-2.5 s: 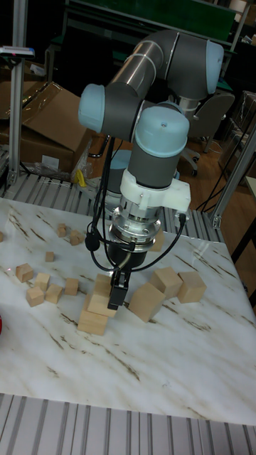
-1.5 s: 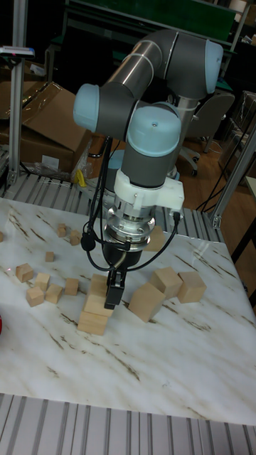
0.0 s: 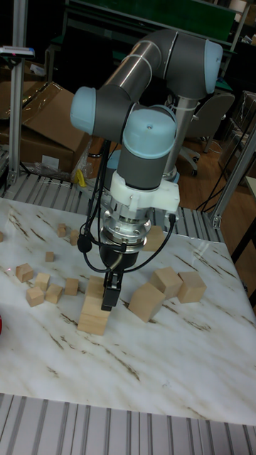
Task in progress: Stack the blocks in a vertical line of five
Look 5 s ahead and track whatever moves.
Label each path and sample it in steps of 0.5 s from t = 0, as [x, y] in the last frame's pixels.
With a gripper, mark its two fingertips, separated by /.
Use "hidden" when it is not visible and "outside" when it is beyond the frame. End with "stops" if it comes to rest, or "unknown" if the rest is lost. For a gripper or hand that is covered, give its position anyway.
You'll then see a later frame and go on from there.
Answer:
black two-finger gripper: [106, 309]/[109, 288] [107, 310]/[110, 289] [108, 310]/[111, 289] [108, 310]/[111, 289] [107, 311]/[110, 289] [106, 311]/[110, 290] [106, 311]/[109, 290] [106, 312]/[110, 289] [107, 313]/[111, 288] [107, 313]/[112, 286] [109, 312]/[114, 285]

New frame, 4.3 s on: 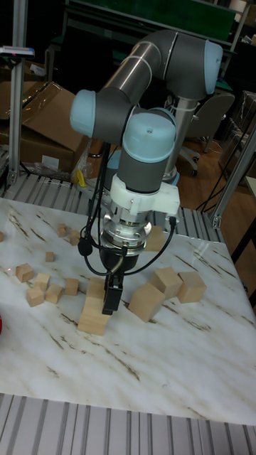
black two-finger gripper: [107, 314]/[112, 287] [107, 313]/[112, 285] [115, 311]/[119, 284] [126, 309]/[129, 283] [136, 308]/[138, 281] [146, 315]/[147, 288] [155, 323]/[156, 296] [152, 320]/[158, 295] [147, 316]/[160, 293] [144, 314]/[160, 292] [142, 313]/[158, 292]

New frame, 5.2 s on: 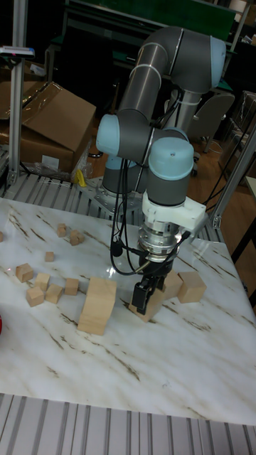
large wooden cube: [147, 302] [150, 302] [151, 302] [151, 302] [151, 302] [152, 302] [152, 302] [151, 296] [150, 289] [149, 278] [133, 264]
black two-finger gripper: [141, 313]/[158, 291] [140, 311]/[155, 291] [140, 310]/[154, 291] [140, 309]/[153, 291] [140, 308]/[153, 291] [141, 309]/[154, 292] [143, 310]/[155, 293] [141, 304]/[154, 287] [140, 298]/[153, 281] [139, 286]/[150, 269] [124, 273]/[134, 256]

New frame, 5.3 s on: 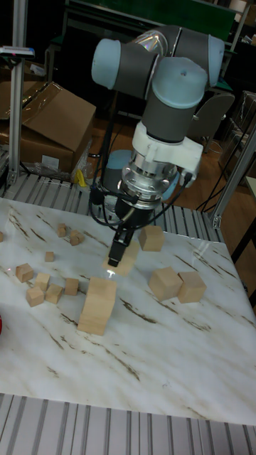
large wooden cube: [121, 256] [95, 279] [85, 288] stops
small wooden cube: [72, 287] [67, 286] stops
black two-finger gripper: [113, 265]/[122, 248] [106, 260]/[114, 244] [103, 258]/[110, 242] [102, 259]/[110, 243] [99, 262]/[108, 243] [90, 271]/[100, 249] [81, 284]/[90, 261] [77, 294]/[86, 270] [77, 298]/[87, 274] [78, 298]/[89, 275] [78, 297]/[89, 276]

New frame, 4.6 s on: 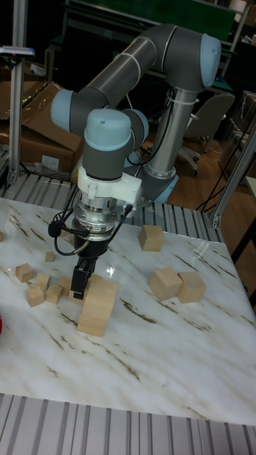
large wooden cube: [85, 288] [84, 289] [84, 289] [83, 289] [82, 286] [83, 278] [86, 266] [89, 255] [97, 246] [106, 238] [106, 259]
black two-finger gripper: [78, 298]/[90, 275] [78, 297]/[89, 276] [78, 297]/[89, 277] [78, 295]/[89, 278] [77, 291]/[87, 274] [78, 283]/[89, 266] [81, 271]/[92, 254] [83, 259]/[95, 243] [92, 250]/[103, 234] [101, 242]/[112, 225] [102, 263]/[112, 246]

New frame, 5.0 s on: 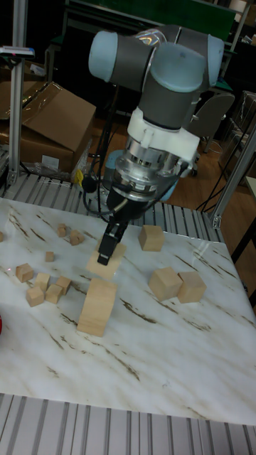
large wooden cube: [106, 259] [110, 263] [114, 267] [114, 267] [113, 268] [110, 273] [107, 278] [113, 281] [117, 283] [112, 280] [106, 278]
black two-finger gripper: [102, 263]/[112, 246] [107, 269]/[115, 251] [112, 274]/[119, 255] [110, 274]/[118, 255] [109, 274]/[118, 255] [108, 280]/[115, 260] [106, 285]/[113, 265] [111, 289]/[117, 268] [115, 292]/[121, 271] [110, 289]/[116, 268] [104, 286]/[110, 265]

